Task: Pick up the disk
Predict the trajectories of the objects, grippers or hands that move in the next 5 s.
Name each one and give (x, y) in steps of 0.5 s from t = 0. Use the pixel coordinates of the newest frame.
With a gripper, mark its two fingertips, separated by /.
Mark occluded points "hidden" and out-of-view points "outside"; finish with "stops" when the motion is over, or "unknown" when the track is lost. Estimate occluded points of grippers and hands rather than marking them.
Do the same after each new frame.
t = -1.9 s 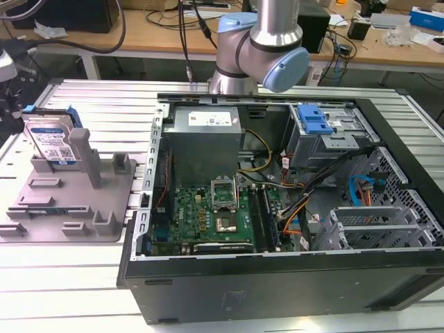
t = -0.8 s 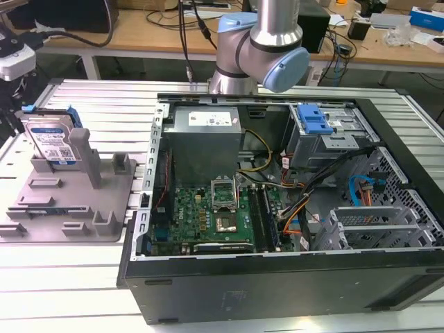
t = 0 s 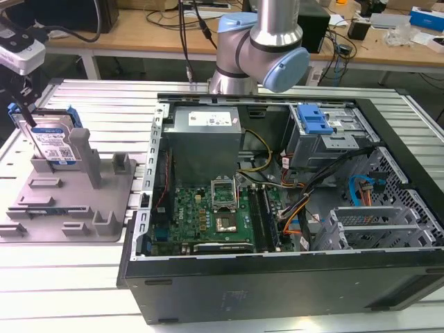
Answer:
gripper: (34, 126)/(0, 140) (33, 126)/(2, 142) (33, 126)/(3, 144) (32, 126)/(6, 145) (31, 126)/(8, 146) (31, 127)/(10, 147) (30, 127)/(11, 148) (31, 125)/(12, 145) (34, 117)/(17, 136) (39, 108)/(23, 125) (42, 101)/(27, 117)

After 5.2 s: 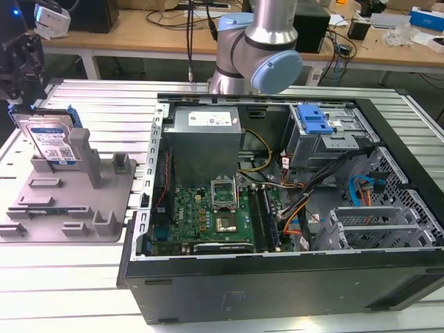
gripper: (44, 98)/(28, 114) (39, 99)/(24, 114) (35, 99)/(21, 114) (33, 100)/(19, 114) (34, 102)/(21, 116) (34, 104)/(22, 118) (35, 106)/(23, 120) (36, 107)/(24, 122) (37, 109)/(25, 124) stops

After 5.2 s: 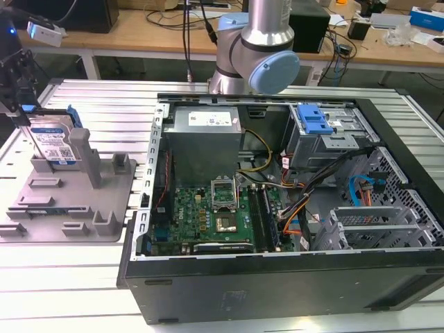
gripper: (38, 112)/(26, 126) (39, 113)/(26, 127) (39, 115)/(27, 129) (40, 116)/(28, 130) (40, 118)/(29, 131) (40, 119)/(29, 131) (39, 120)/(30, 131) (38, 121)/(30, 131) stops

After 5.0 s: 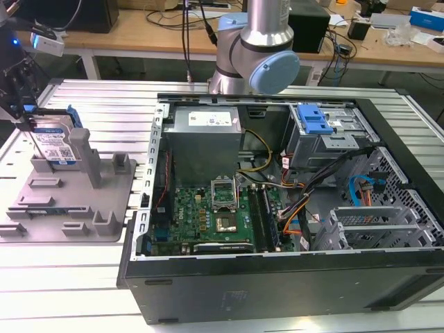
hard disk in blue caddy: (53, 138) (53, 138) (53, 138) (53, 138) (52, 136) (50, 132) (46, 124) (39, 109) (31, 93) (24, 78) (19, 68)
gripper: (37, 123)/(31, 130) (37, 123)/(31, 130) (37, 123)/(32, 130) (37, 123)/(32, 130) (35, 121)/(30, 127) (34, 117)/(28, 124) (29, 107)/(24, 114) (20, 88)/(17, 95) (11, 69)/(9, 75) (2, 50)/(2, 56) (0, 38)/(0, 44)

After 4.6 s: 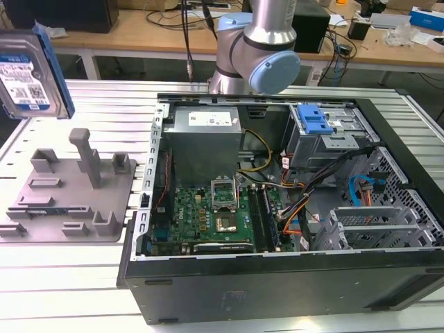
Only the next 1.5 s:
hard disk in blue caddy: (22, 75) (18, 66) (14, 58) (11, 49)
gripper: (0, 46)/(0, 52) (0, 36)/(0, 42) (0, 26)/(0, 32) (0, 16)/(0, 22)

